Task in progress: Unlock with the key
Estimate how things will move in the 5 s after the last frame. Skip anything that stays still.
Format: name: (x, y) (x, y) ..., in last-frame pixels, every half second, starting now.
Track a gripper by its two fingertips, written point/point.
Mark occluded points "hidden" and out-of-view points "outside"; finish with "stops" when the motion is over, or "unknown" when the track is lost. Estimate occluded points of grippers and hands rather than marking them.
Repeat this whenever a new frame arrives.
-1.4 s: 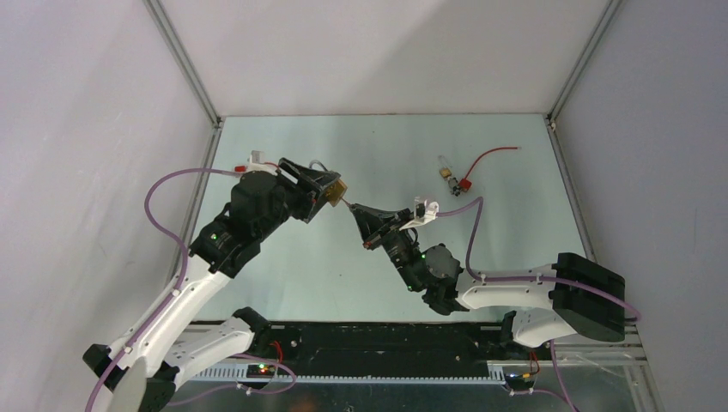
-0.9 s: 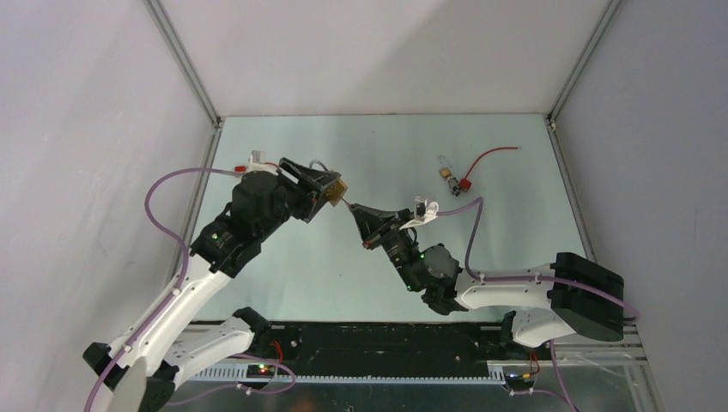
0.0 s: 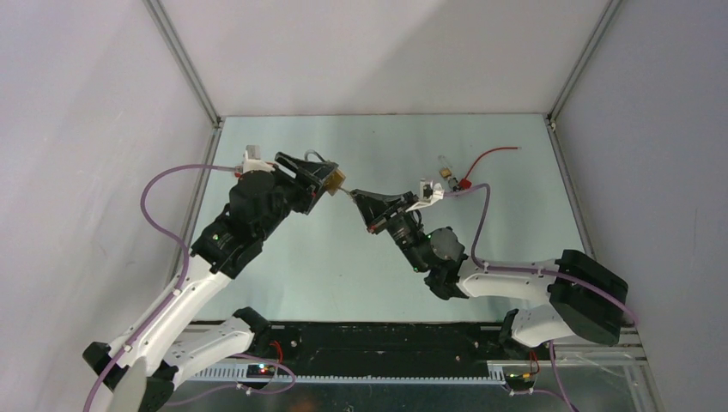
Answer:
large brass padlock: (329, 176) (324, 182) (325, 191) (325, 191) (325, 191) (325, 191) (325, 191) (325, 191) (323, 190) (322, 188) (320, 180)
silver key with ring: (347, 192) (344, 196) (344, 206) (345, 206) (345, 205) (344, 205) (345, 205) (343, 205) (341, 206) (339, 206) (337, 197)
robot's left gripper: (328, 183)/(336, 165) (324, 188)/(332, 170) (324, 197)/(330, 179) (326, 197)/(331, 178) (325, 196)/(330, 177) (326, 196)/(330, 177) (326, 197)/(330, 178) (326, 197)/(330, 178) (325, 196)/(329, 177) (323, 195)/(327, 175) (325, 188)/(331, 169)
robot's right gripper: (354, 189)/(354, 189) (349, 192)/(349, 192) (349, 201)/(349, 201) (352, 202)/(352, 202) (351, 203)/(351, 203) (351, 201)/(351, 201) (351, 202)/(351, 202) (352, 202)/(352, 202) (348, 201)/(348, 201) (343, 205)/(343, 205) (345, 194)/(345, 194)

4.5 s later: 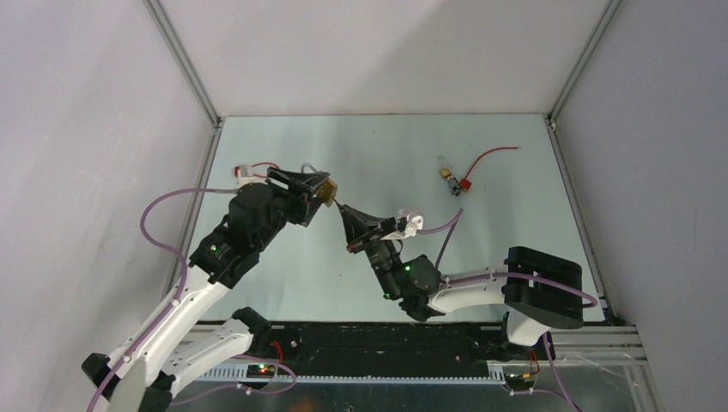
large brass padlock: (322, 188) (320, 179) (318, 171) (318, 175) (322, 187) (327, 196) (328, 196) (328, 197) (325, 192) (325, 188) (342, 212)
silver key with ring: (339, 206) (337, 197) (334, 187) (331, 189) (333, 200) (338, 210) (339, 211) (338, 210) (334, 207) (331, 207) (340, 234)
robot's left gripper: (323, 194)/(327, 175) (325, 187)/(331, 169) (321, 179)/(327, 161) (311, 175)/(319, 157) (321, 199)/(328, 182) (323, 201)/(330, 183) (324, 202)/(332, 184) (325, 202)/(333, 185) (323, 199)/(333, 183) (321, 190)/(331, 181) (337, 213)/(351, 211)
robot's right gripper: (343, 204)/(343, 204) (345, 194)/(345, 194) (342, 186)/(342, 186) (333, 181)/(333, 181) (334, 202)/(342, 199) (344, 211)/(356, 205) (339, 214)/(347, 209) (340, 209)/(342, 209) (338, 206)/(338, 206) (331, 202)/(333, 205) (375, 196)/(388, 183)

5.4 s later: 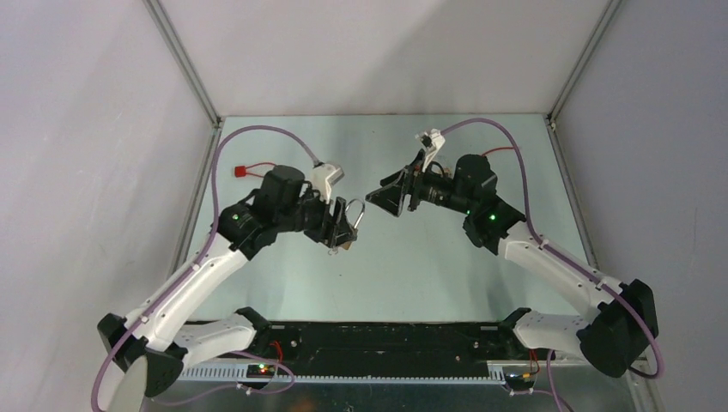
large brass padlock: (348, 230) (349, 228) (350, 227) (349, 225) (353, 215) (382, 207) (394, 199) stops
silver key with ring: (334, 249) (334, 246) (336, 245) (330, 239) (332, 227) (368, 217) (384, 210) stops
robot's left gripper: (339, 225)/(355, 235) (338, 224)/(355, 237) (342, 225)/(358, 238) (340, 222)/(357, 233) (331, 210)/(349, 218) (365, 209)/(383, 216) (385, 197)/(403, 201) (348, 173)/(377, 169) (244, 180)/(266, 161) (246, 181)/(252, 173) (253, 176)/(255, 172)
robot's right gripper: (367, 195)/(380, 182) (362, 206)/(375, 196) (366, 212)/(369, 209) (375, 214)/(376, 211) (390, 220)/(397, 206) (427, 209)/(442, 200) (456, 222)/(476, 217) (463, 222)/(489, 220) (462, 219)/(489, 218) (466, 219)/(494, 218) (471, 220)/(499, 219)

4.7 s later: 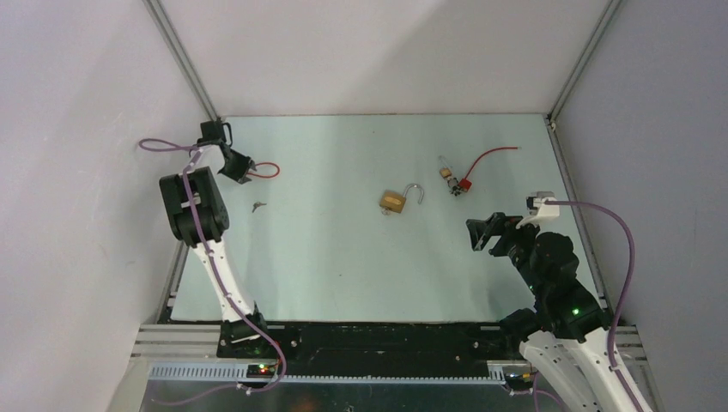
red looped cable lock: (255, 171) (260, 171) (280, 188) (322, 230) (348, 257) (348, 258) (348, 258) (347, 256) (349, 241) (351, 232) (351, 232)
robot's left gripper: (250, 179)/(254, 171) (255, 174)/(255, 174) (290, 172)/(290, 172) (337, 233)/(337, 233) (352, 249)/(352, 258) (343, 220)/(351, 237) (328, 252)/(349, 255) (335, 258)/(354, 251) (347, 226)/(362, 219) (327, 205)/(343, 198) (226, 221)/(236, 204)
robot's right gripper: (469, 220)/(497, 219) (471, 219)/(500, 218) (469, 217)/(497, 216) (465, 218)/(493, 216) (456, 223)/(482, 219) (440, 230)/(463, 223) (437, 230)/(459, 222) (438, 231)/(461, 224) (444, 230)/(469, 222) (449, 228)/(474, 219) (446, 223)/(471, 213)

